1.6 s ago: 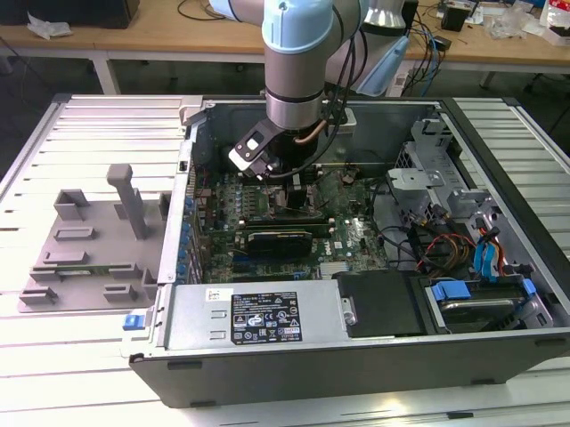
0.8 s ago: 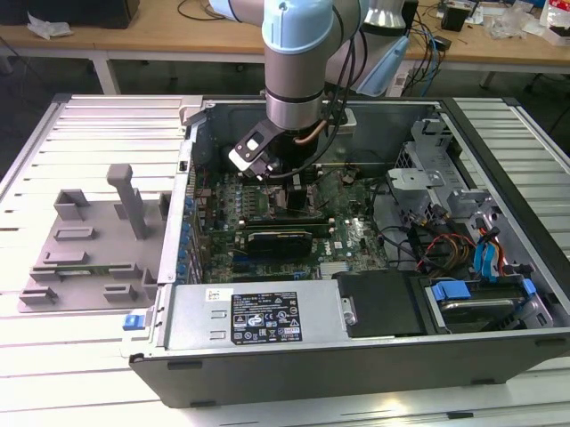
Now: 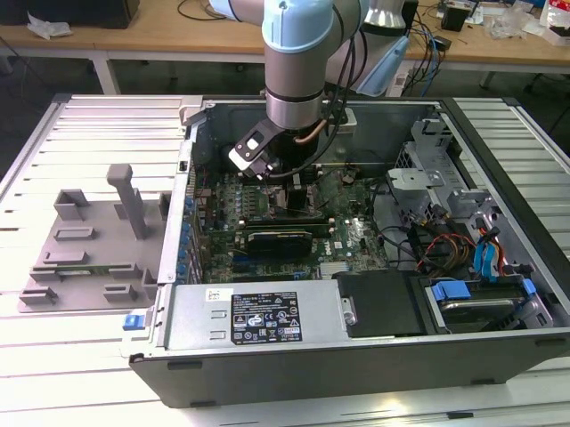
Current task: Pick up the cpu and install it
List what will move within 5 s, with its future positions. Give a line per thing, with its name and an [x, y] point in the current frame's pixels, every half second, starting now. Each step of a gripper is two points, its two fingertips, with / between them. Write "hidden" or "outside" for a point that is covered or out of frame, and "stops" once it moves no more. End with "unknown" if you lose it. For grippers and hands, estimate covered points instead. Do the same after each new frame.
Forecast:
gripper: [293, 213]/[289, 192] [293, 213]/[289, 191] [293, 209]/[290, 187] [293, 208]/[290, 186] [292, 201]/[291, 196] [291, 198]/[291, 198] [291, 200]/[291, 200] [291, 201]/[291, 201] [291, 197]/[291, 197] [292, 187]/[292, 187] [292, 186]/[292, 186]

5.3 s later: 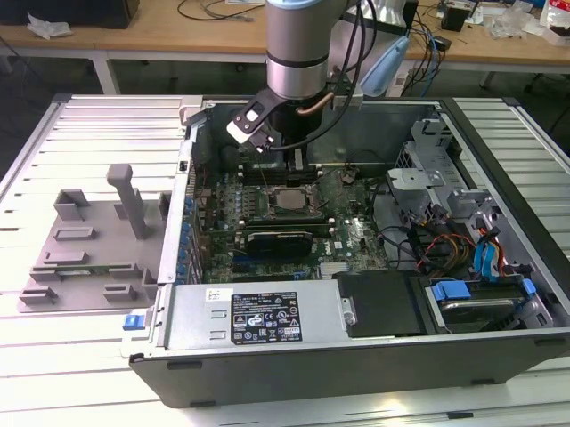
gripper: [292, 186]/[292, 186] [293, 185]/[292, 185] [293, 184]/[293, 184] [293, 182]/[293, 182] [293, 180]/[293, 180] [294, 175]/[293, 175] [294, 172]/[294, 172] [295, 172]/[295, 171] [296, 172]/[296, 171] [300, 172]/[300, 171] [309, 171]/[309, 171]

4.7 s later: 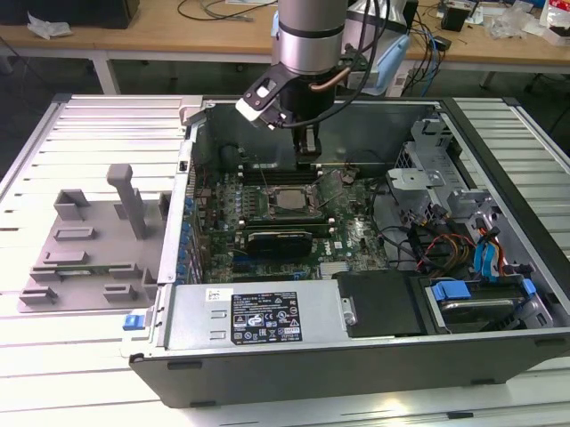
gripper: [304, 172]/[304, 171] [312, 171]/[312, 171] [317, 171]/[317, 171] [319, 171]/[319, 171] [333, 171]/[333, 171] [339, 171]/[339, 170] [344, 171]/[344, 170] [349, 171]/[349, 170] [354, 174]/[354, 173] [354, 178]/[354, 177] [354, 179]/[354, 178]

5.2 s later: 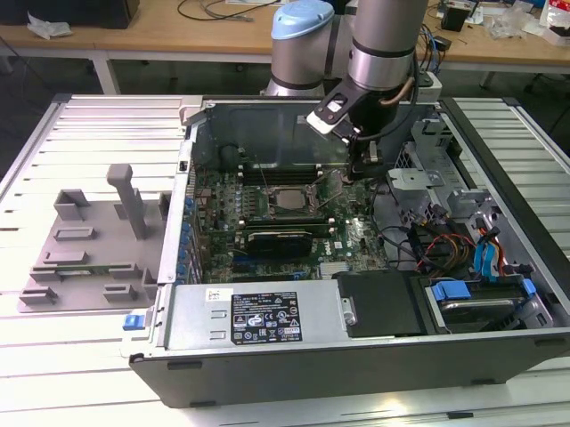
metal CPU socket load plate: [326, 189] [326, 189] [326, 188] [325, 188] [325, 188] [324, 187] [320, 188] [311, 192] [302, 195] [292, 198] [292, 198]
gripper: [353, 179]/[353, 179] [353, 180]/[353, 180] [352, 182]/[352, 182] [351, 183]/[351, 182] [349, 183]/[349, 182] [346, 183]/[346, 182] [339, 183]/[339, 183] [329, 183]/[329, 183] [318, 183]/[318, 183] [312, 183]/[312, 183] [311, 183]/[311, 183]

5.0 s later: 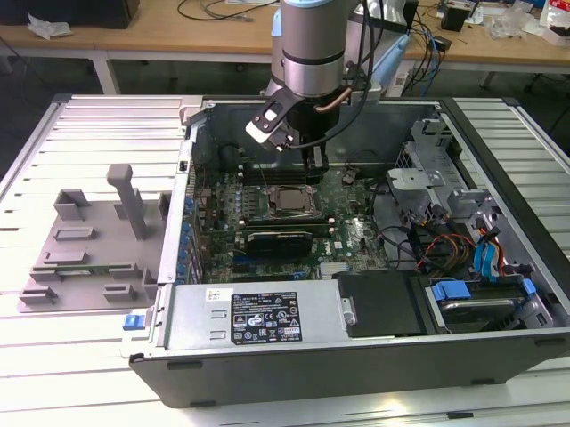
gripper: [311, 183]/[311, 183] [310, 184]/[309, 184] [299, 186]/[299, 186] [291, 187]/[291, 186] stops

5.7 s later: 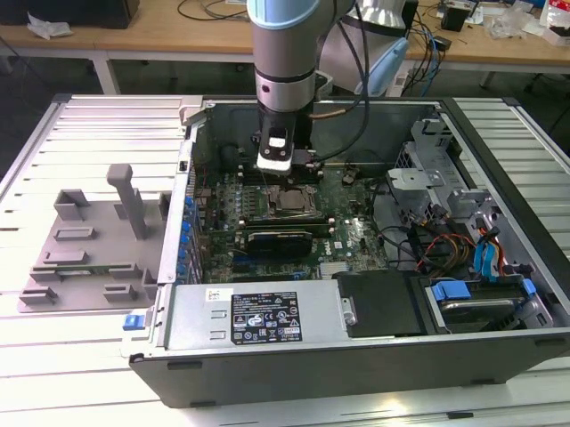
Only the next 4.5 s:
gripper: [287, 189]/[287, 189] [286, 188]/[286, 188] [285, 188]/[285, 188] [284, 188]/[284, 188] [283, 189]/[283, 189] [282, 190]/[281, 190] [281, 193]/[281, 193] [281, 196]/[280, 196] stops

